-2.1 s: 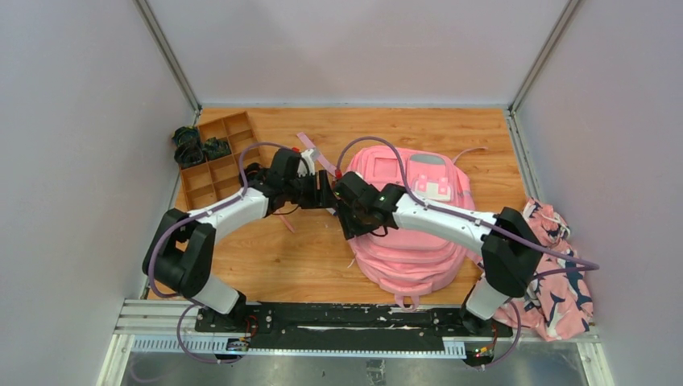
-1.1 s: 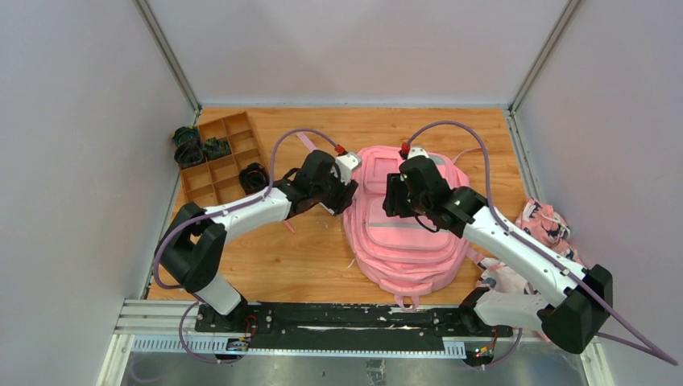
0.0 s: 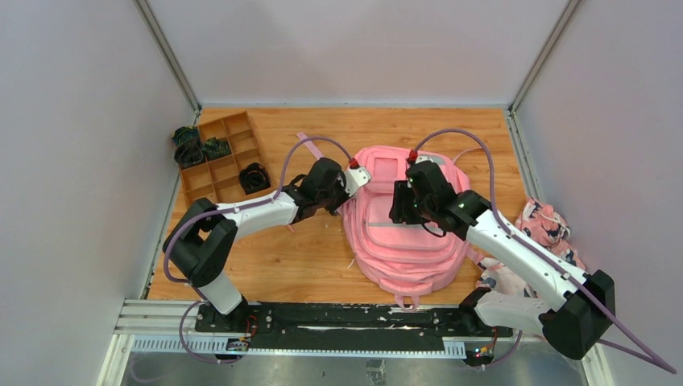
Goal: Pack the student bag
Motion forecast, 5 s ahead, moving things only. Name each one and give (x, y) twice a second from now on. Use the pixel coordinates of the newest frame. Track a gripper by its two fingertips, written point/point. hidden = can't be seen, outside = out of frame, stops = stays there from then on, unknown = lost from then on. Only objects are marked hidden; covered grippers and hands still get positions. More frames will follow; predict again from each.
robot's left gripper: (343, 197)/(344, 199) (343, 203)/(343, 203) (336, 195)/(343, 208) (345, 192)/(349, 205) (350, 199)/(350, 199) (348, 201)/(348, 202) (343, 216)/(343, 217) (354, 238)/(354, 239) (367, 258)/(367, 258) (356, 237)/(371, 265) (342, 226)/(367, 236)
robot's right gripper: (391, 214)/(405, 213) (387, 214)/(400, 214) (388, 208)/(401, 208) (398, 211)/(412, 212) (395, 204)/(408, 205) (358, 179)/(368, 182) (351, 174)/(361, 178) (352, 164)/(361, 169) (358, 153)/(368, 159) (409, 187)/(422, 191) (408, 244)/(421, 247)

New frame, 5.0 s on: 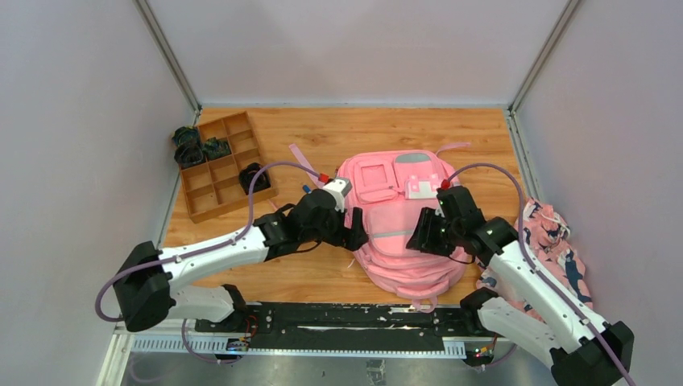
pink backpack: (403, 222) (402, 200) (401, 191) stops
robot's left gripper: (343, 229)/(368, 237) (340, 227)/(365, 231) (343, 217)/(366, 213) (351, 206)/(368, 199) (317, 196)/(334, 185) (311, 209)/(329, 199) (310, 211)/(328, 200) (316, 213)/(337, 201) (341, 210)/(362, 197) (349, 206)/(368, 195) (351, 205)/(364, 198)
robot's right gripper: (407, 245)/(420, 249) (400, 213)/(412, 218) (409, 201)/(421, 204) (396, 226)/(405, 229) (363, 226)/(376, 236) (356, 220)/(363, 228) (356, 220)/(360, 225) (361, 227)/(361, 227) (368, 222)/(368, 222) (379, 220)/(379, 220) (379, 216)/(386, 216)

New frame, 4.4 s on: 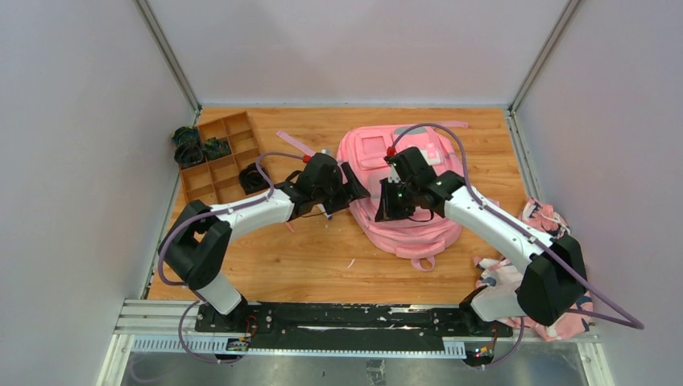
robot's left gripper: (349, 205)/(368, 194) (352, 204)/(365, 197) (344, 214)/(359, 209) (341, 213)/(360, 208) (340, 208)/(359, 203) (347, 213)/(365, 210) (357, 218)/(373, 217) (363, 218)/(371, 217) (367, 220)/(368, 220) (376, 232)/(377, 232) (366, 228)/(379, 227)
robot's right gripper: (377, 219)/(377, 219) (376, 219)/(383, 219) (394, 210)/(400, 211) (402, 212)/(407, 212) (402, 213)/(408, 214) (402, 213)/(408, 214) (402, 213)/(408, 215) (403, 214)/(408, 215) (402, 215)/(408, 216) (388, 227)/(394, 233) (388, 232)/(394, 237)

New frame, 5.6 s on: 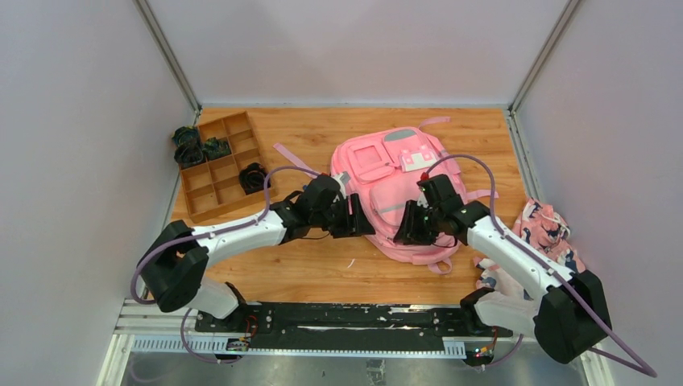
robot's left gripper: (361, 234)/(374, 232) (363, 235)/(377, 232) (363, 235)/(377, 232) (365, 235)/(379, 231) (367, 235)/(378, 232) (377, 229)/(379, 229) (356, 212)/(356, 212) (334, 197)/(339, 196) (363, 218)/(379, 218) (375, 229)/(390, 224) (378, 224)/(379, 223)
robot's right gripper: (394, 240)/(402, 242) (387, 241)/(397, 240) (382, 243)/(393, 241) (393, 240)/(395, 240) (393, 241)/(393, 241) (398, 239)/(398, 239) (419, 235)/(419, 235) stops

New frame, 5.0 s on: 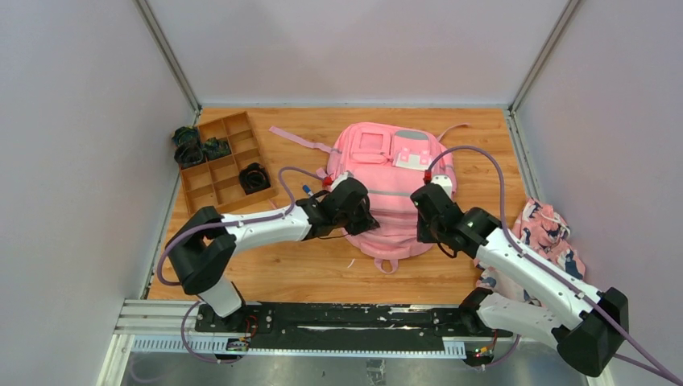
pink backpack: (392, 190) (388, 189) (388, 190) (388, 190) (388, 190) (387, 191) (384, 196) (382, 200) stops
robot's left gripper: (376, 223)/(377, 223) (350, 208)/(350, 208) (378, 207)/(391, 213) (386, 218)/(394, 234) (390, 218)/(392, 223) (382, 221)/(382, 221) (379, 228)/(379, 228) (379, 232)/(379, 232) (378, 236)/(378, 236) stops
robot's right gripper: (422, 231)/(422, 231) (433, 227)/(433, 227) (439, 221)/(439, 221) (435, 220)/(435, 220) (435, 219)/(435, 219) (435, 219)/(435, 219) (441, 208)/(441, 208) (444, 198)/(444, 198) (449, 199)/(449, 199) (432, 223)/(437, 228) (440, 214)/(444, 221)

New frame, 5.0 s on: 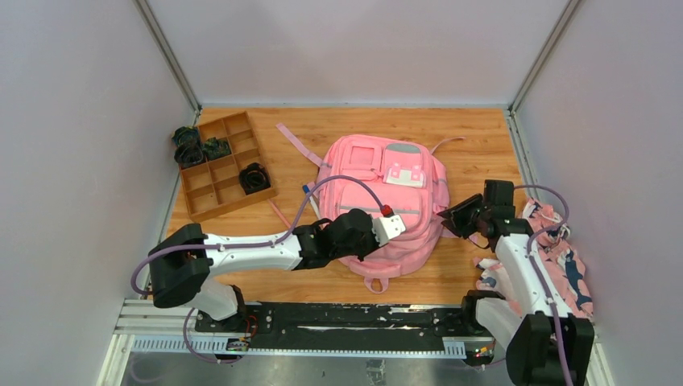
pink backpack: (382, 205) (382, 205) (382, 212) (383, 215) (384, 216) (384, 216) (384, 216) (384, 216) (385, 216) (394, 216) (426, 226)
robot's left gripper: (381, 240)/(381, 240) (381, 241)/(381, 241) (383, 250)/(383, 250) (382, 256)/(382, 256) (390, 237)/(397, 259) (327, 182)/(349, 188) (296, 216)/(316, 213) (303, 220)/(321, 216) (316, 234)/(333, 233) (345, 240)/(345, 240) (359, 207)/(363, 207)
robot's right gripper: (439, 214)/(443, 221) (432, 219)/(432, 219) (440, 212)/(440, 212) (439, 206)/(439, 206) (463, 179)/(477, 190) (413, 183)/(431, 185) (367, 240)/(381, 226) (372, 240)/(375, 236) (377, 232)/(377, 232) (391, 222)/(391, 222) (406, 230)/(406, 230)

